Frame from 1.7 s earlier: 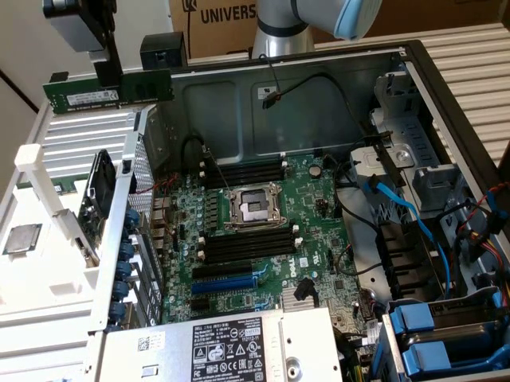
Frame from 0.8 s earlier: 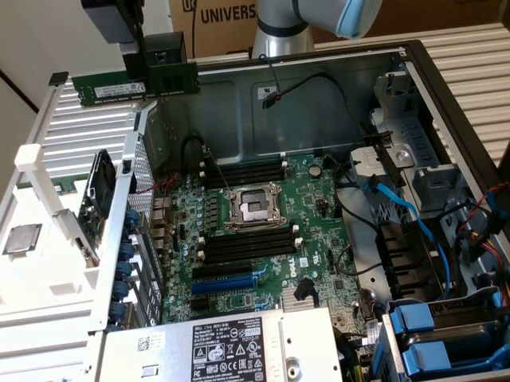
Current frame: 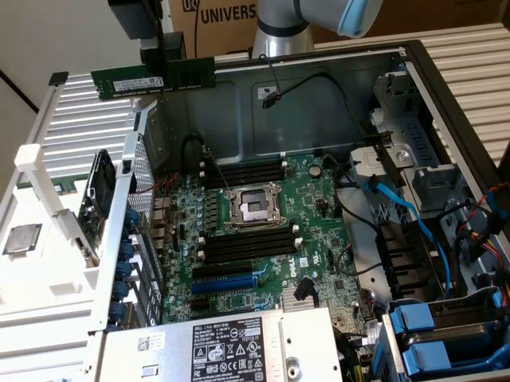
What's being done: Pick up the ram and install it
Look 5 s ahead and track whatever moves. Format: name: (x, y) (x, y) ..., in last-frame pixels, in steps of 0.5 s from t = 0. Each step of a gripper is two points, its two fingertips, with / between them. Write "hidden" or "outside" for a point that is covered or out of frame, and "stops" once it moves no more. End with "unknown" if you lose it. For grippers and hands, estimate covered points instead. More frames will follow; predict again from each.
green RAM stick: (155, 78) (164, 77) (180, 76) (200, 75) (227, 75) (232, 75) (232, 75) (232, 75) (233, 82) (235, 91) (237, 100)
black two-finger gripper: (157, 75)/(159, 71) (167, 74)/(168, 70) (183, 73)/(184, 69) (204, 72)/(205, 68) (231, 72)/(231, 68) (236, 72)/(236, 68) (236, 72)/(236, 68) (236, 72)/(236, 68) (237, 80)/(237, 76) (239, 89)/(239, 85) (241, 98)/(241, 94)

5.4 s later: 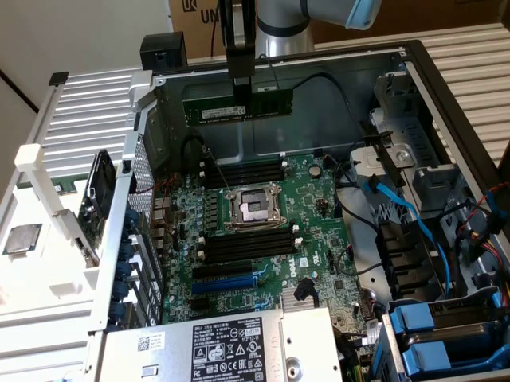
green RAM stick: (238, 107) (238, 114) (239, 126) (241, 137) (242, 149) (243, 162) (245, 173) (247, 184) (249, 197) (250, 202) (250, 207)
black two-finger gripper: (243, 105)/(243, 101) (243, 111)/(243, 107) (244, 123)/(244, 119) (245, 135)/(245, 131) (247, 147)/(247, 143) (248, 160)/(248, 156) (249, 171)/(249, 167) (250, 182)/(250, 178) (252, 195)/(252, 191) (253, 200)/(253, 196) (253, 205)/(253, 201)

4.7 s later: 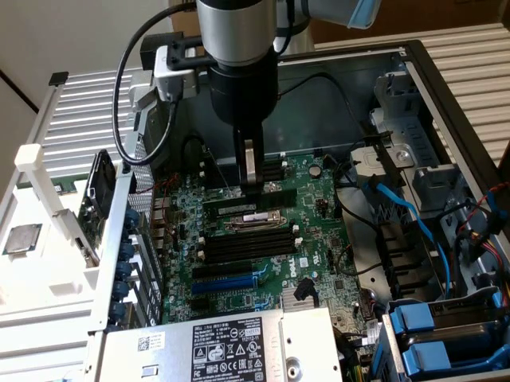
green RAM stick: (250, 205) (250, 209) (250, 214) (250, 221) (251, 225) (251, 228) (251, 229) stops
black two-finger gripper: (253, 202)/(253, 198) (253, 207)/(253, 203) (253, 212)/(253, 208) (253, 220)/(253, 216) (253, 224)/(253, 220) (253, 226)/(253, 222) (253, 227)/(253, 223) stops

